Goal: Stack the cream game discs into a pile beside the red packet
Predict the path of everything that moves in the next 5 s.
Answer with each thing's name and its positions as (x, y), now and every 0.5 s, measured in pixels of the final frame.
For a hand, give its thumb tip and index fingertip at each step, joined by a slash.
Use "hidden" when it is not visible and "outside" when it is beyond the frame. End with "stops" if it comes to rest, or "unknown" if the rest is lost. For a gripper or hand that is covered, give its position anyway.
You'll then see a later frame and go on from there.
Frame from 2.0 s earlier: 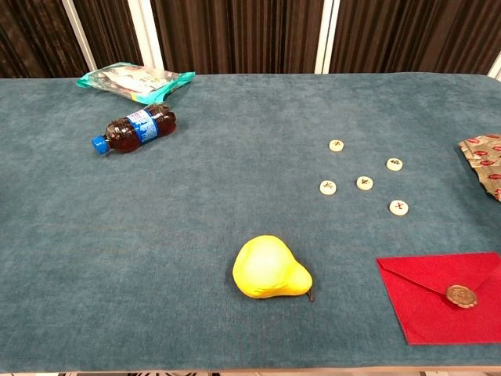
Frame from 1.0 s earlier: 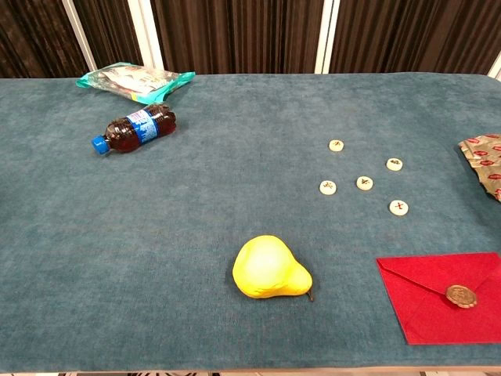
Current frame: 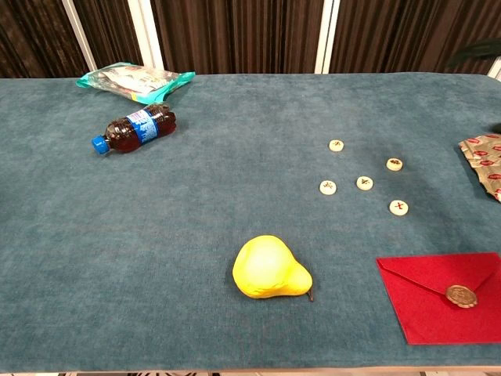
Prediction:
cream game disc with red character: (336, 146) (336, 146) (336, 146) (336, 146) (336, 147) (336, 148) (338, 147) (348, 143) (378, 149) (400, 155) (404, 160)
right robot hand: (492, 128)/(449, 64) (354, 127)/(337, 88) (336, 141)/(326, 118) (342, 153)/(335, 135) (337, 152)/(334, 139) (336, 154)/(334, 140) (337, 153)/(336, 140) (347, 149)/(344, 136) (380, 156)/(374, 142) (401, 162)/(395, 149) (406, 166)/(399, 153)

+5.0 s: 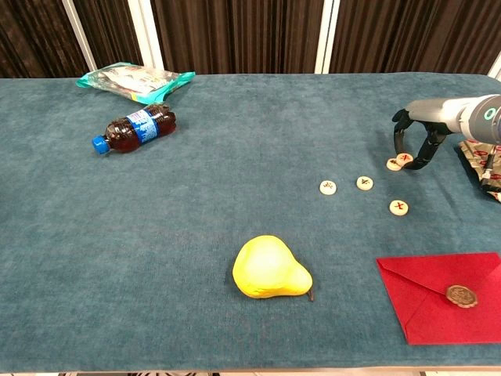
cream game disc with dark character: (365, 183) (365, 183) (365, 183) (365, 183) (365, 183) (365, 183) (364, 183) (364, 183) (367, 169) (385, 152) (394, 153)
right robot hand: (406, 166)/(399, 153) (399, 167)/(394, 154) (397, 166)/(390, 154) (390, 164)/(382, 153) (373, 162)/(363, 146) (369, 185)/(357, 168) (368, 188)/(360, 173) (367, 190)/(360, 176) (368, 177)/(362, 162) (386, 159)/(381, 145) (395, 160)/(390, 146)

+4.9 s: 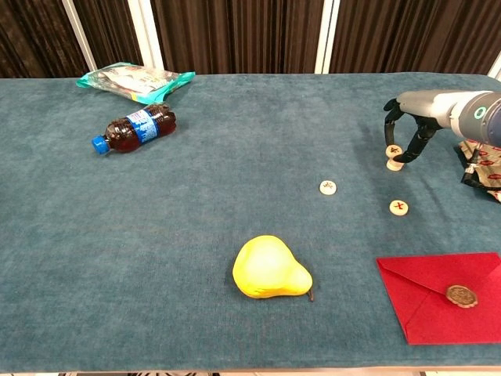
cream game disc with red character: (328, 187) (328, 187) (328, 187) (328, 187) (328, 187) (328, 187) (328, 187) (328, 187) (328, 187) (329, 188) (339, 170)
right robot hand: (395, 159)/(390, 145) (398, 162)/(393, 149) (401, 161)/(396, 147) (402, 161)/(398, 148) (402, 161)/(398, 150) (389, 149)/(380, 132) (361, 174)/(347, 153) (341, 189)/(327, 168) (331, 194)/(322, 178) (331, 196)/(325, 181) (340, 178)/(335, 164)

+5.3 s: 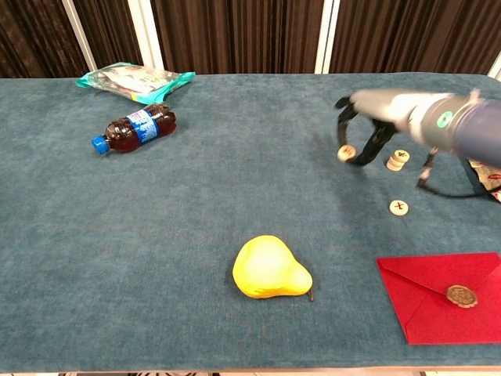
cream game disc with red character: (347, 153) (391, 141) (399, 148) (404, 151) stops
right robot hand: (348, 161)/(343, 146) (391, 148)/(387, 134) (399, 155)/(396, 142) (404, 158)/(401, 145) (404, 158)/(401, 145) (403, 155)/(397, 141) (404, 155)/(392, 136) (419, 180)/(397, 153) (421, 204)/(396, 175) (411, 210)/(388, 183) (407, 213)/(391, 194)

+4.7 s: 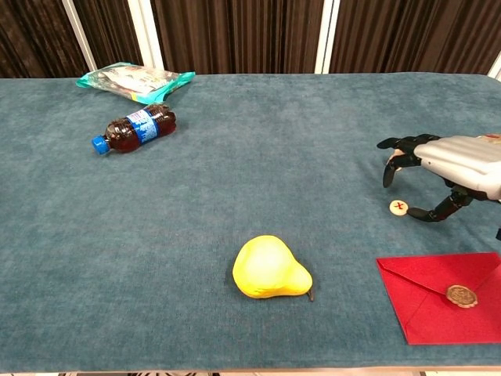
cream game disc with red cross: (398, 208) (398, 208) (399, 209) (400, 207) (400, 174) (398, 146) (398, 147) (403, 146) stops
right robot hand: (408, 211)/(386, 186) (406, 214)/(393, 199) (405, 216)/(395, 201) (404, 215)/(395, 200) (404, 181)/(395, 166) (399, 153)/(393, 139) (401, 153)/(394, 140) (406, 152)/(399, 138) stops

